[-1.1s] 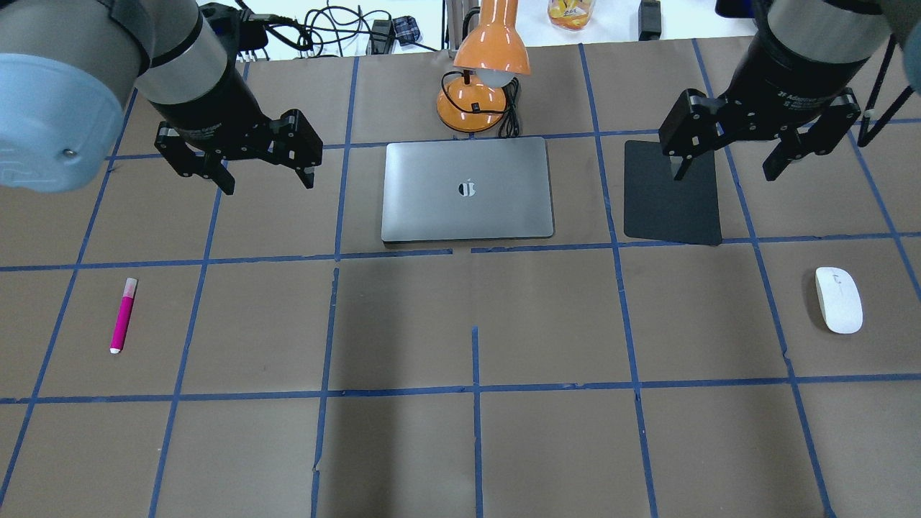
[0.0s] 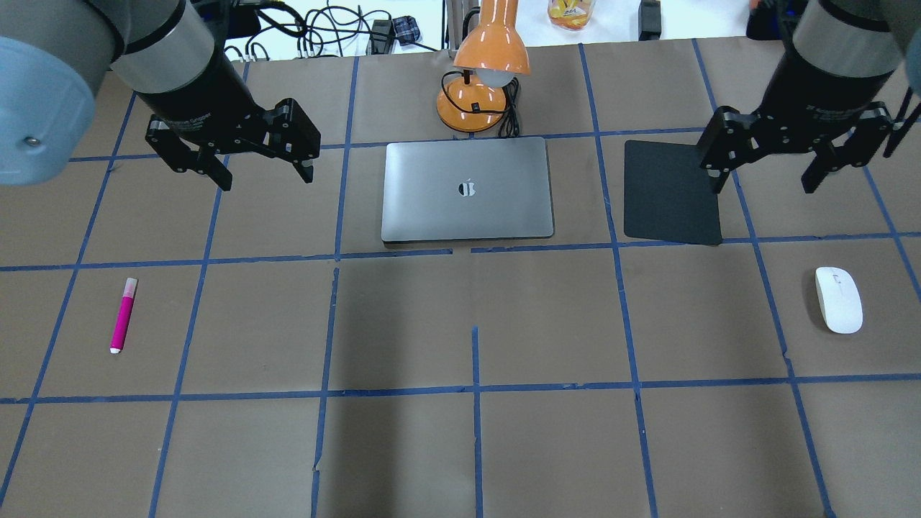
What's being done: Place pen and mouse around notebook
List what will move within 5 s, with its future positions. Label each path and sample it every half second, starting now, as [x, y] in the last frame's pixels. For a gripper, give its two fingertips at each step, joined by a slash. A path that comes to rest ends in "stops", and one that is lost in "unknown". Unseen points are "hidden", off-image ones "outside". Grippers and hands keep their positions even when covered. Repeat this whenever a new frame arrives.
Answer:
pink pen: [124, 315] [124, 315] [124, 315] [124, 315] [124, 315] [124, 315] [124, 315] [124, 315] [122, 310] [130, 306] [185, 294]
robot's left gripper: [234, 185]/[308, 177] [233, 185]/[307, 178] [231, 187]/[305, 181] [192, 207]/[262, 195] [108, 236]/[172, 231] [80, 284]/[135, 282] [102, 316]/[151, 313] [120, 315]/[144, 314] [130, 312]/[135, 312] [154, 305]/[158, 304] [211, 294]/[215, 292]
robot's right gripper: [720, 188]/[805, 188] [805, 205]/[889, 210] [847, 234]/outside [850, 253]/[915, 256] [827, 257]/[885, 262] [811, 270]/[867, 276] [809, 276]/[864, 282] [811, 288]/[867, 294] [810, 293]/[863, 298] [815, 297]/[855, 300] [823, 290]/[860, 293]

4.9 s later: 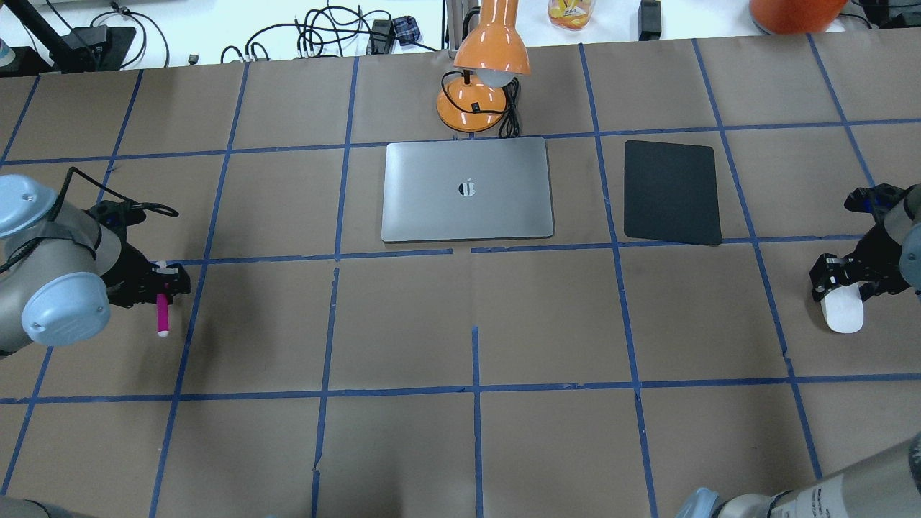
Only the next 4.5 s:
pink pen: [163, 298] [262, 281] [354, 277] [438, 271] [462, 277] [466, 287] [469, 296] stops
white computer mouse: [839, 299] [847, 266] [791, 212] [721, 171] [692, 164] [678, 168] [665, 171] stops
robot's left gripper: [199, 296]/[204, 295] [268, 287]/[272, 284] [351, 284]/[354, 281] [443, 275]/[444, 271] [464, 287]/[465, 283] [470, 303]/[474, 286] [466, 292]/[469, 281] [420, 274]/[453, 238] [350, 223]/[411, 209] [297, 184]/[366, 186]
robot's right gripper: [821, 293]/[857, 296] [831, 262]/[869, 264] [772, 208]/[808, 209] [698, 163]/[731, 164] [652, 159]/[684, 159] [649, 167]/[680, 167] [648, 162]/[695, 162] [678, 131]/[739, 130] [689, 149]/[764, 146] [669, 166]/[746, 164]

